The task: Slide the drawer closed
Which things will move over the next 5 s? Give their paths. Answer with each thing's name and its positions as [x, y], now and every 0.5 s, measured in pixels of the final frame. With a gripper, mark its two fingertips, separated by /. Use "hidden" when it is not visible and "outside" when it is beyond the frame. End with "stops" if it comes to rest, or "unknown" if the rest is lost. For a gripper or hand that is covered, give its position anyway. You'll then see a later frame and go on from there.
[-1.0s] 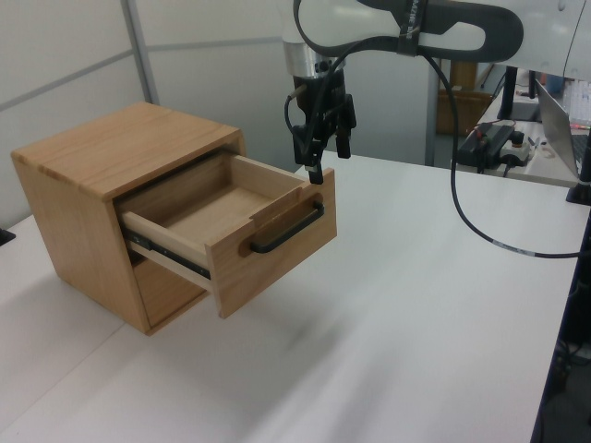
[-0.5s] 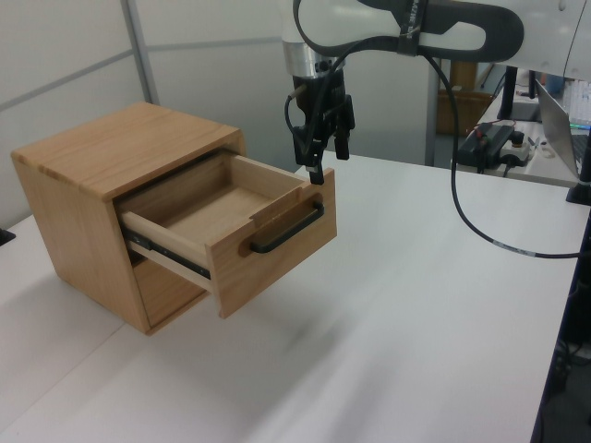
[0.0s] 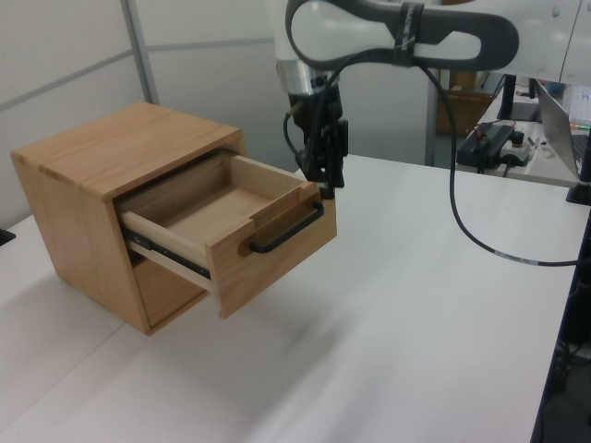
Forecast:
wooden drawer with black handle: [233, 223] [233, 223] [232, 223] [202, 210] [163, 193] [153, 188] stops
gripper: [337, 190]/[328, 201] [335, 228]/[335, 228] [318, 230]/[318, 230] [271, 225]/[271, 225] [200, 215]/[199, 215] [188, 214]/[187, 214] [218, 198]/[217, 198] [292, 176]/[292, 177] [331, 157]/[324, 162] [339, 142]/[318, 159] [340, 138]/[315, 159]

